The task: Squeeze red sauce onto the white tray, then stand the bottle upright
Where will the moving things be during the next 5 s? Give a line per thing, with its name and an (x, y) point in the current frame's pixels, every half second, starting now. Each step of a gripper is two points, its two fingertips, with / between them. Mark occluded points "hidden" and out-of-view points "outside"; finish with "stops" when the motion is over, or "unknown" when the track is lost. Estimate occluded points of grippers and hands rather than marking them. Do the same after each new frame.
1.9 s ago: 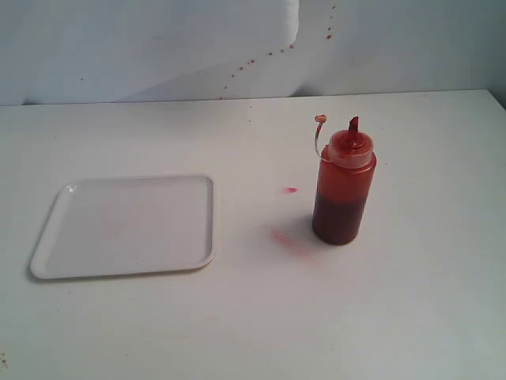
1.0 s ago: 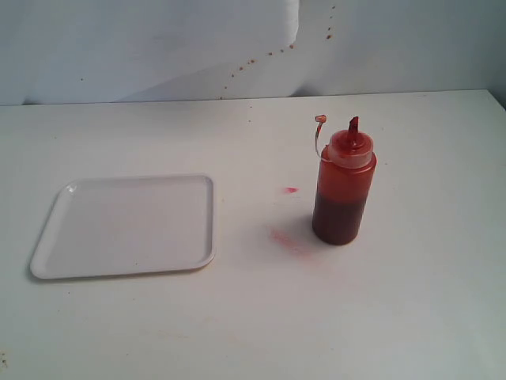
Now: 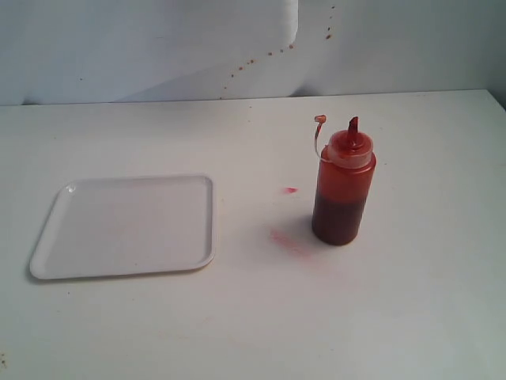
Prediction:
red sauce squeeze bottle: (344, 188) (344, 188) (344, 188) (344, 188) (346, 187) (348, 184) (357, 173) (371, 142) (253, 62) (111, 43) (60, 54)
robot's left gripper: outside (231, 220)/(231, 220) (296, 195)/(303, 216) (298, 175)/(327, 216) (306, 186)/(343, 225) (340, 178)/(378, 219) (342, 188)/(368, 215) (365, 151)/(385, 190) (247, 61)/(270, 110) (99, 52)/(136, 105) (3, 30)/(33, 91)

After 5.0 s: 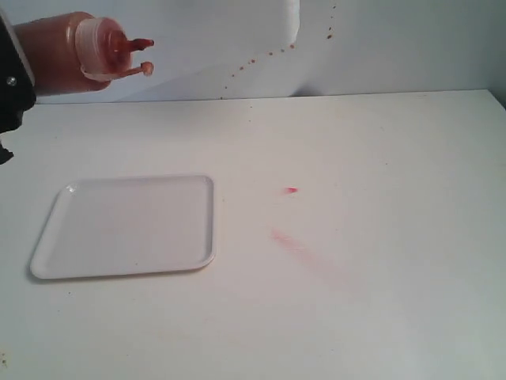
red sauce squeeze bottle: (59, 55) (56, 89) (50, 109) (49, 116) stops
robot's left gripper: (1, 28)/(29, 90) (9, 42)/(1, 98) (21, 33)/outside (32, 38)/outside (37, 40)/outside (34, 36)/outside stops
robot's right gripper: outside outside (186, 132)/(208, 99) (121, 108)/(154, 74) (51, 130)/(89, 99) (18, 145)/(58, 114) (22, 139)/(55, 113) (22, 138)/(55, 112) (20, 136)/(54, 111) (21, 138)/(54, 112) (16, 160)/(60, 117)

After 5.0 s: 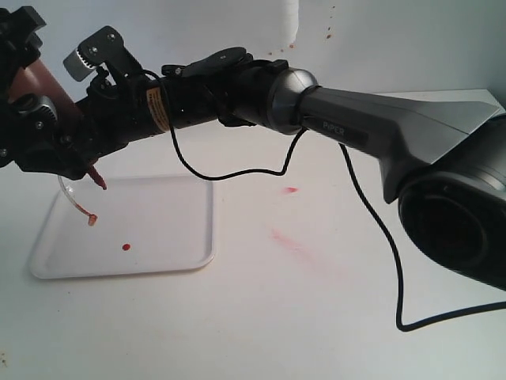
robot's right gripper: (16, 160)/(60, 117) (15, 159)/(59, 116) (10, 153)/(55, 109) (19, 138)/(50, 111) (22, 138)/(52, 109) (22, 138)/(52, 109) (23, 137)/(53, 109) (20, 136)/(51, 110) (21, 136)/(51, 110) (39, 146)/(76, 112) (104, 135)/(129, 120)

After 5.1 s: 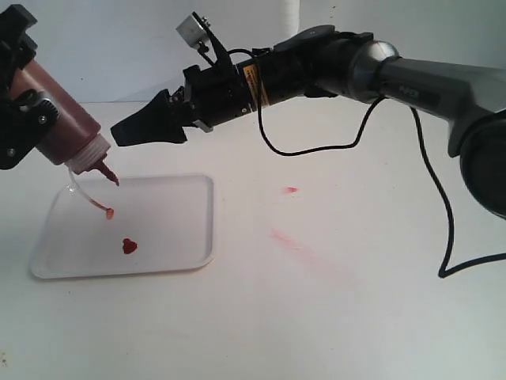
red sauce squeeze bottle: (54, 114) (57, 105) (52, 103) (21, 132) (41, 122) (68, 116) (103, 118) (133, 118) (141, 115) (149, 119) (155, 121)
robot's left gripper: (30, 40)/outside (0, 44)/outside outside outside outside (19, 91)/(49, 144) (96, 98)/(133, 126) (146, 156)/(171, 168) (159, 142)/(181, 159) (183, 143)/(206, 163) (194, 151)/(214, 174)
robot's right gripper: (112, 138)/(136, 124) (230, 152)/(247, 156) (248, 150)/(261, 153) (248, 150)/(261, 153) (248, 151)/(261, 153) (229, 155)/(240, 152) (194, 125)/(204, 113) (176, 126)/(184, 102) (155, 119)/(173, 96) (128, 130)/(146, 107) (130, 160)/(142, 127)

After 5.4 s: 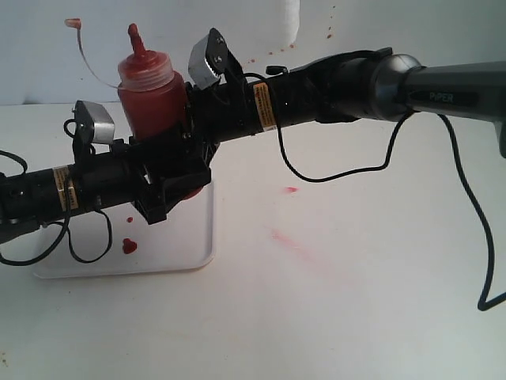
red sauce squeeze bottle: (160, 123) (157, 121) (160, 125) (222, 108) (252, 143) (282, 177) (306, 205) (308, 207) (310, 209) (312, 211) (312, 215)
robot's left gripper: (194, 150)/(214, 173) (192, 146)/(213, 171) (194, 149)/(221, 189) (200, 146)/(226, 191) stops
robot's right gripper: (126, 154)/(139, 120) (122, 151)/(134, 117) (130, 154)/(140, 120) (192, 129)/(198, 102) (259, 168)/(261, 141) (269, 227)/(268, 191) (282, 232)/(281, 198) (283, 233)/(283, 199) (282, 237)/(285, 192) (279, 214)/(288, 174) (250, 188)/(258, 138)

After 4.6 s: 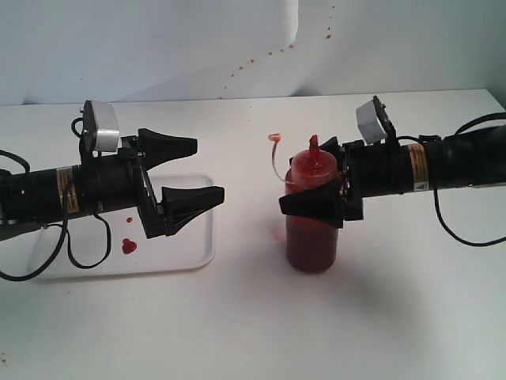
robot's left gripper: (201, 147)/(226, 193) (201, 147)/(226, 193) (201, 147)/(226, 193) (201, 147)/(226, 193) (201, 110)/(203, 114) outside outside stops
robot's right gripper: (279, 206)/(288, 166) (250, 181)/(258, 130) (244, 79)/(267, 34) outside outside outside stops

